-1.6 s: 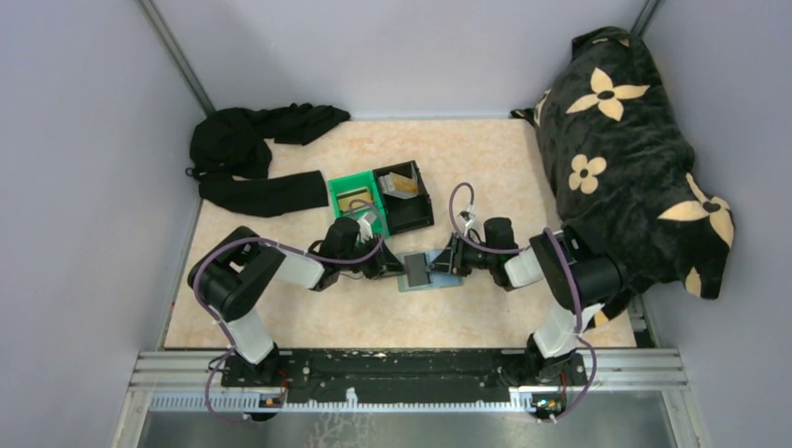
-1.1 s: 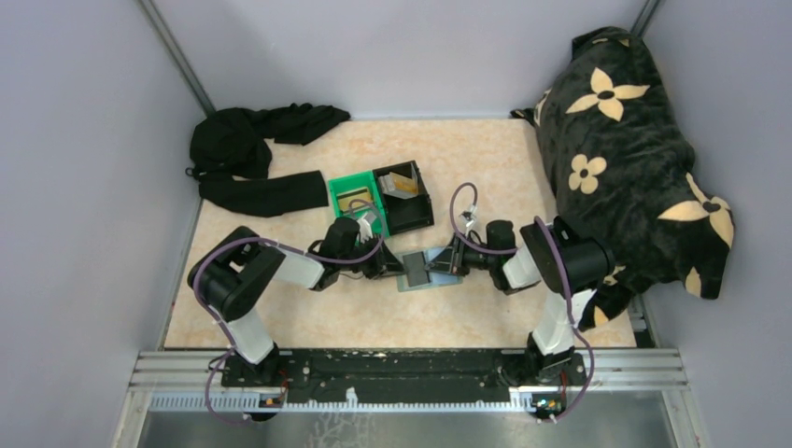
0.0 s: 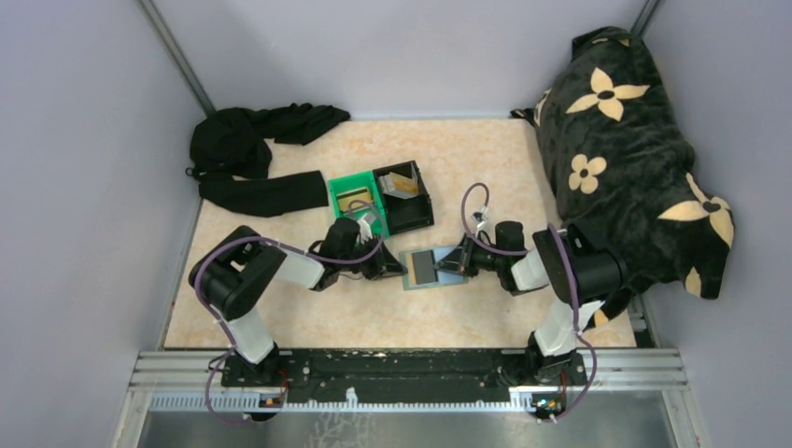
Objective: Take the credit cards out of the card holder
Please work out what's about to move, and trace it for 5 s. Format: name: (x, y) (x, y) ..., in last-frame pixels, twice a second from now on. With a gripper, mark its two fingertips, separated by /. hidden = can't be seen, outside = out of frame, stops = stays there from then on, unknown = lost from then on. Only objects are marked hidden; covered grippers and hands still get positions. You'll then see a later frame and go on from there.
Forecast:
robot's left gripper: (404, 271)/(406, 270) (416, 263)/(417, 262) (418, 269)/(419, 268) (416, 269)/(417, 268) (416, 269)/(417, 268) (416, 269)/(417, 268) (416, 269)/(416, 268) (415, 269)/(416, 269) (412, 269)/(413, 269) (419, 243)/(425, 242) (416, 260)/(420, 260)
robot's right gripper: (435, 265)/(435, 265) (434, 263)/(434, 263) (436, 265)/(436, 265) (442, 263)/(442, 263) (441, 261)/(442, 261) (439, 261)/(439, 261) (440, 262)/(440, 262) (447, 258)/(447, 258) (457, 256)/(457, 256) (439, 264)/(439, 264) (438, 268)/(438, 268)

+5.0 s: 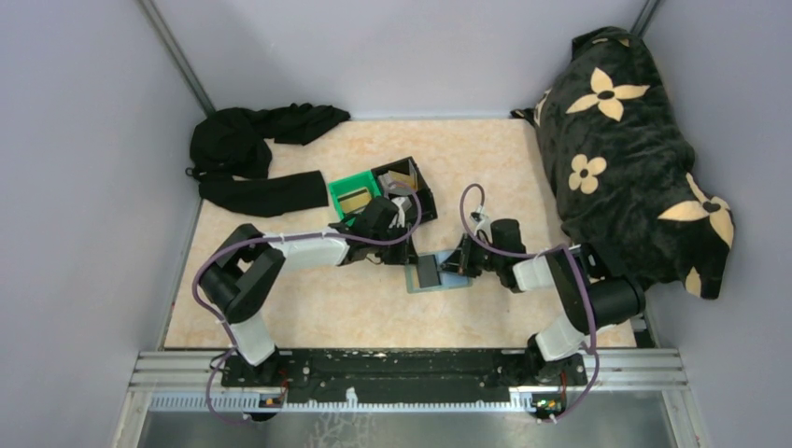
robot's left gripper: (416, 263)/(420, 263) (417, 269)/(420, 269) (417, 269)/(421, 269) (414, 253)/(420, 253) (398, 260)/(405, 260) (402, 260)/(425, 258) (400, 263)/(423, 261) (403, 266)/(422, 264) (407, 264)/(426, 262) stops
robot's right gripper: (438, 268)/(438, 268) (439, 266)/(439, 266) (447, 261)/(447, 261) (439, 248)/(452, 248) (444, 250)/(446, 250) (474, 257)/(474, 257) (466, 265)/(466, 265) (460, 275)/(460, 275) (458, 269)/(458, 269) (456, 271)/(456, 271) (445, 266)/(445, 266)

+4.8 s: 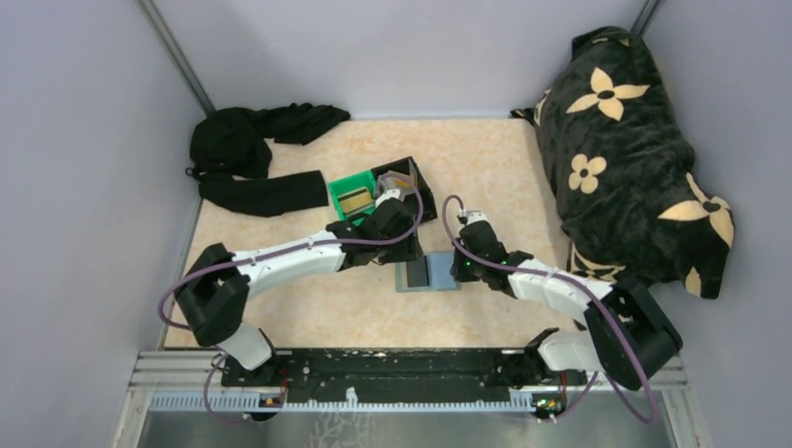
robot's left gripper: (403, 254)/(421, 253) (403, 282)/(403, 282) (410, 272)/(410, 272) (404, 276)/(407, 276) (408, 276)/(413, 275) (419, 267)/(424, 266) (429, 260)/(435, 259) (443, 252)/(449, 251) (454, 273)/(461, 273) (434, 269)/(447, 268) (432, 271)/(445, 269)
robot's right gripper: (452, 271)/(452, 271) (436, 260)/(436, 260) (435, 259)/(435, 259) (435, 258)/(435, 258) (433, 258)/(433, 258) (431, 256)/(431, 256) (457, 260)/(457, 260) (468, 259)/(468, 259) (476, 258)/(476, 258) (467, 270)/(467, 270) (462, 267)/(462, 267)

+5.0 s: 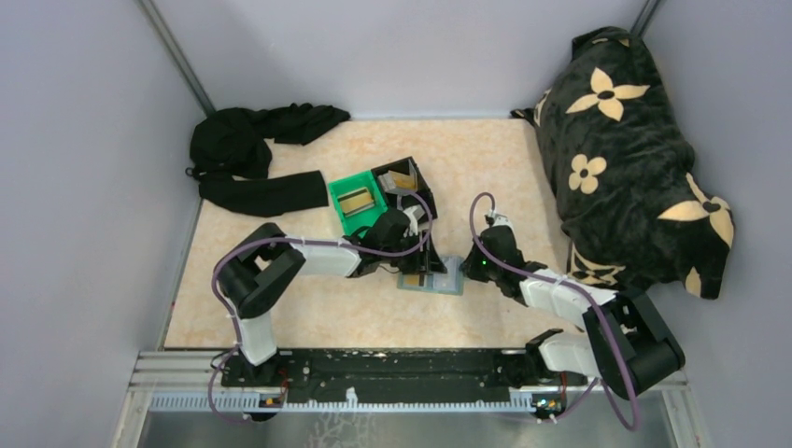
blue-green card holder: (431, 274) (431, 274) (432, 277) (432, 280) (431, 280) (427, 281) (421, 284) stops
robot's left gripper: (432, 271)/(445, 269) (433, 272)/(437, 271) (437, 274)/(437, 274) (437, 276)/(437, 276) (426, 275)/(426, 275) (423, 277)/(427, 274) (428, 268)/(432, 266) (419, 274)/(423, 272) (423, 265)/(431, 261) (412, 288)/(427, 282) (420, 279)/(434, 275)
robot's right gripper: (462, 267)/(462, 267) (459, 265)/(459, 265) (458, 264)/(458, 264) (458, 264)/(458, 264) (454, 262)/(454, 262) (456, 264)/(456, 264) (453, 282)/(453, 282) (445, 275)/(445, 275) (445, 275)/(445, 275) (448, 280)/(448, 280) (450, 281)/(450, 281)

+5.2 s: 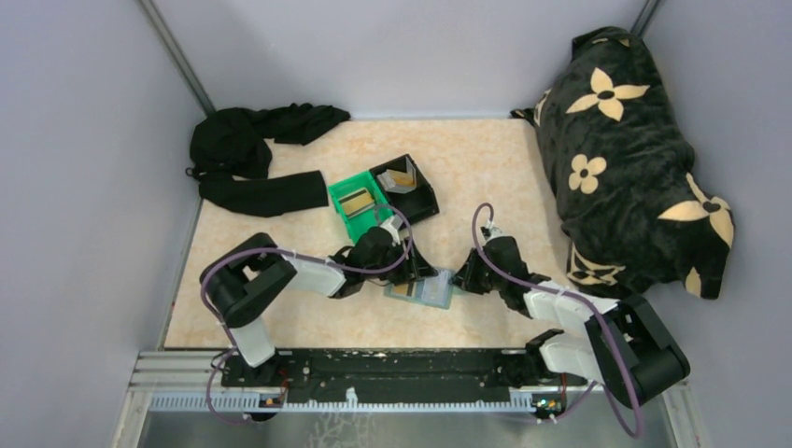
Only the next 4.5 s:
blue-green card holder: (420, 286) (420, 285) (420, 285) (423, 286) (429, 289) (434, 292) stops
robot's left gripper: (425, 277)/(437, 273) (428, 276)/(435, 273) (431, 277)/(436, 274) (434, 277)/(434, 277) (436, 281)/(436, 281) (435, 280)/(435, 280) (436, 280)/(436, 280) (434, 282)/(434, 282) (430, 279)/(430, 279) (429, 293)/(438, 288)

